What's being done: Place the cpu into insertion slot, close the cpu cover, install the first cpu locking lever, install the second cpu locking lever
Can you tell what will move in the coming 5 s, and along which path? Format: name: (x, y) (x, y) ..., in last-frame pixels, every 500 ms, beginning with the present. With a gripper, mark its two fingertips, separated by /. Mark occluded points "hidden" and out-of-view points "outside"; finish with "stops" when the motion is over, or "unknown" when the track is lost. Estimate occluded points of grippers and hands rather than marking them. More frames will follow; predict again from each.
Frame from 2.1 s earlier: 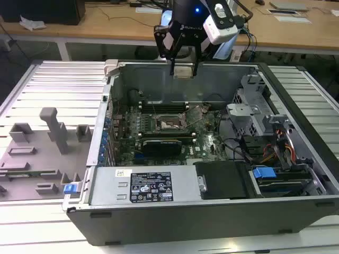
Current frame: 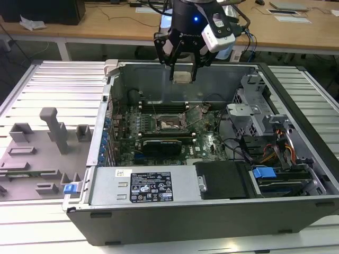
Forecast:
square silver CPU: (183, 78) (182, 79) (182, 81) (182, 83) (182, 84) (181, 86) (181, 89) (181, 91) (181, 92) (180, 94) (179, 98)
gripper: (191, 80)/(173, 79) (191, 81)/(172, 80) (191, 83)/(172, 82) (190, 85)/(172, 84) (190, 86)/(172, 85) (190, 88)/(172, 87) (189, 91)/(172, 90) (189, 93)/(171, 92) (189, 94)/(171, 93) (188, 96)/(171, 96) (187, 100)/(170, 99)

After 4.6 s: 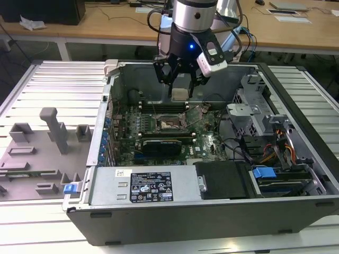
square silver CPU: (180, 95) (178, 98) (177, 102) (176, 105) (174, 108) (174, 110) (174, 110) (174, 111) stops
gripper: (188, 97)/(171, 96) (187, 100)/(170, 99) (185, 103)/(168, 102) (183, 106)/(167, 106) (182, 109)/(166, 108) (182, 112)/(165, 111) (182, 113)/(166, 111) (183, 114)/(167, 111) (183, 115)/(167, 111) stops

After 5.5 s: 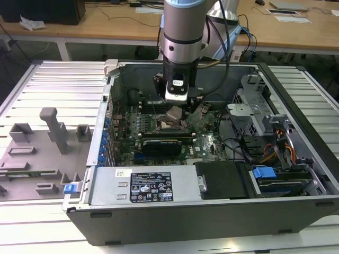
gripper: (183, 118)/(170, 111) (183, 119)/(171, 111) (183, 120)/(172, 111) (183, 121)/(173, 111) (182, 121)/(173, 111) (182, 122)/(174, 112) (181, 124)/(175, 113) (181, 125)/(176, 113) (180, 125)/(177, 114) (178, 126)/(176, 114) (178, 124)/(176, 113)

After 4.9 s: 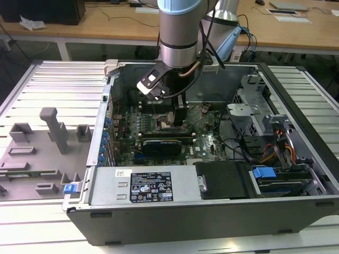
square silver CPU: (176, 117) (175, 115) (173, 115) (172, 116) (171, 118) (170, 120) stops
gripper: (178, 124)/(176, 113) (177, 122)/(175, 111) (176, 122)/(174, 111) (174, 123)/(172, 112) (172, 125)/(171, 114) (172, 126)/(170, 115) stops

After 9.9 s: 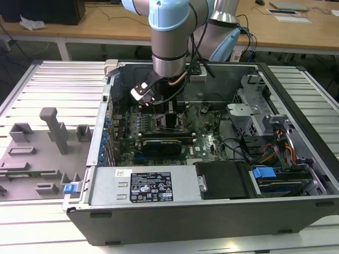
gripper: (171, 129)/(170, 116) (171, 128)/(170, 116) (171, 129)/(170, 116) (171, 129)/(170, 116) (171, 128)/(170, 117) (171, 128)/(170, 117) (171, 128)/(170, 116) (171, 126)/(170, 114) (171, 126)/(170, 114) (171, 125)/(170, 117) (170, 122)/(170, 120)

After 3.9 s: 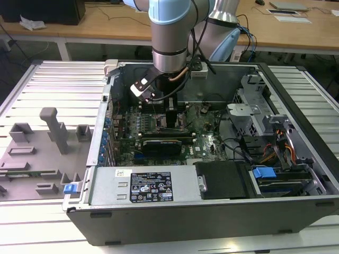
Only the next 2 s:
gripper: (171, 126)/(170, 114) (171, 125)/(170, 117) (170, 122)/(170, 120) stops

